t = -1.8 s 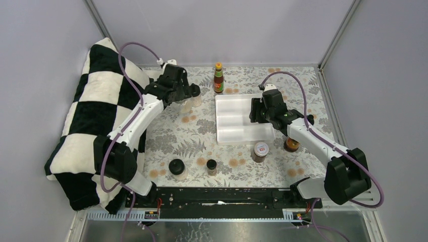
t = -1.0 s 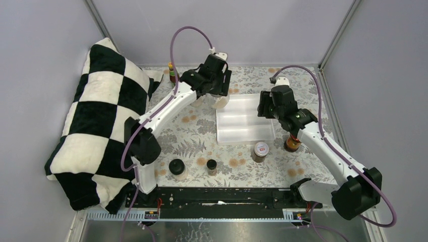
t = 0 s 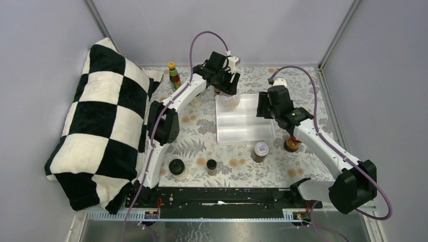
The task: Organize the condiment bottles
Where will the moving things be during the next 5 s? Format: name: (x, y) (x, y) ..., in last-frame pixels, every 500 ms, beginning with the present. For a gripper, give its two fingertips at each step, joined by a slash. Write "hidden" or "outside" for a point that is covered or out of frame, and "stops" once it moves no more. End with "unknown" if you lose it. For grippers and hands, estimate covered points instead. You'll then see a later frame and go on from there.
robot's left gripper: (225, 87)/(235, 92) (226, 90)/(236, 96) (224, 90)/(234, 96) (222, 90)/(235, 98) (218, 77)/(235, 86) (201, 110)/(220, 115) (194, 119)/(213, 120) (190, 127)/(209, 127) (193, 125)/(211, 125) (197, 126)/(215, 127) (199, 127)/(217, 127)
robot's right gripper: (257, 109)/(269, 110) (256, 110)/(267, 111) (254, 111)/(265, 111) (253, 112)/(264, 112) (253, 112)/(264, 112) (251, 119)/(262, 118) (250, 118)/(262, 117) (227, 84)/(245, 81) (215, 74)/(229, 70) (211, 68)/(221, 65) (213, 67)/(220, 65)

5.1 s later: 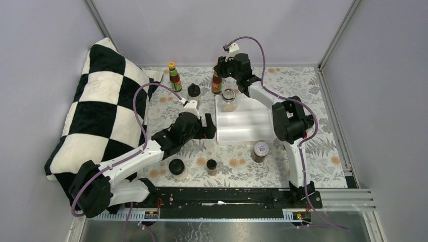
yellow-capped sauce bottle: (217, 80) (217, 80) (218, 79) (221, 76) (225, 70) (237, 69) (253, 74) (259, 85) (257, 91) (259, 92) (260, 93)
robot's right gripper: (214, 67)/(220, 65) (214, 67)/(220, 65) (214, 65)/(220, 63) (216, 65)/(222, 62) (220, 59)/(226, 56) (233, 54)/(240, 52) (252, 56)/(260, 54) (258, 72)/(265, 70) (256, 76)/(263, 75) (255, 80)/(262, 79) (259, 83)/(267, 82)

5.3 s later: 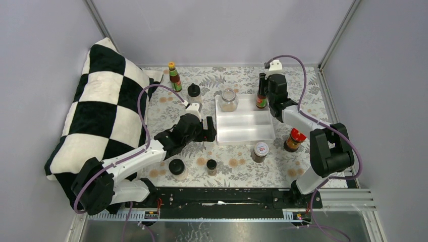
robot's left gripper: (200, 131)/(217, 132) (200, 131)/(217, 132) (200, 130)/(218, 131) (192, 121)/(211, 121) (180, 77)/(200, 74) (174, 71)/(193, 68) (168, 68)/(187, 64) (164, 72)/(182, 67) (164, 72)/(181, 67) (166, 70)/(177, 66) (165, 69)/(175, 65)
robot's right gripper: (261, 82)/(268, 81) (259, 80)/(271, 79) (261, 75)/(277, 75) (267, 88)/(287, 90) (264, 107)/(282, 106) (261, 116)/(279, 115) (260, 118)/(277, 117) (257, 123)/(274, 122) stops

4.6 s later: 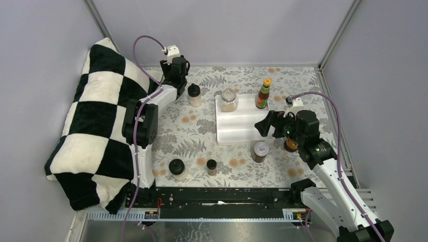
yellow-capped sauce bottle: hidden hidden hidden hidden hidden (173, 92) hidden hidden (181, 82) (191, 72) (216, 82)
robot's left gripper: (165, 70)/(177, 66) (165, 69)/(175, 66) (164, 68)/(172, 65) (165, 68)/(171, 66) (163, 74)/(169, 71) (163, 79)/(169, 76) (166, 81)/(173, 79) (165, 73)/(173, 71) (170, 66)/(178, 65) (179, 53)/(187, 52) (210, 63)/(218, 63)

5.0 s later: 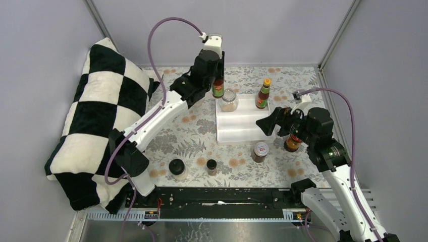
yellow-capped sauce bottle: (218, 83) (238, 88) (248, 91) stops
robot's left gripper: (212, 63)/(220, 64) (237, 69)/(244, 71) (248, 75)/(255, 77) (248, 77)/(255, 79) (247, 77)/(253, 80) (246, 78)/(253, 81) (243, 75)/(256, 79) (227, 47)/(246, 50) (193, 73)/(215, 73) (179, 93)/(201, 92) (180, 100)/(198, 97)
robot's right gripper: (257, 121)/(272, 119) (258, 122)/(273, 120) (258, 123)/(274, 120) (257, 126)/(272, 124) (256, 127)/(272, 125) (256, 127)/(271, 125) (256, 127)/(271, 125) (257, 128)/(272, 126) (257, 126)/(273, 125) (253, 122)/(268, 121) (250, 124)/(264, 123)

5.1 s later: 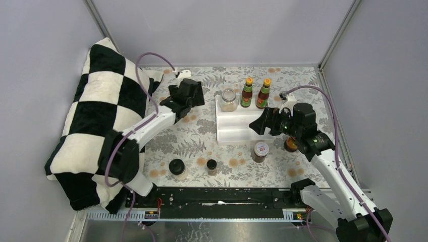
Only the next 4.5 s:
shaker with black spout cap: hidden hidden hidden hidden (196, 95) (198, 97) (207, 103) (216, 109) (223, 113) (230, 117)
robot's left gripper: (181, 100)/(200, 97) (187, 93)/(204, 91) (184, 92)/(200, 89) (186, 87)/(201, 85) (186, 90)/(200, 87) (187, 93)/(199, 90) (183, 87)/(196, 85) (207, 98)/(221, 99) (221, 107)/(235, 110) (224, 109)/(237, 113)

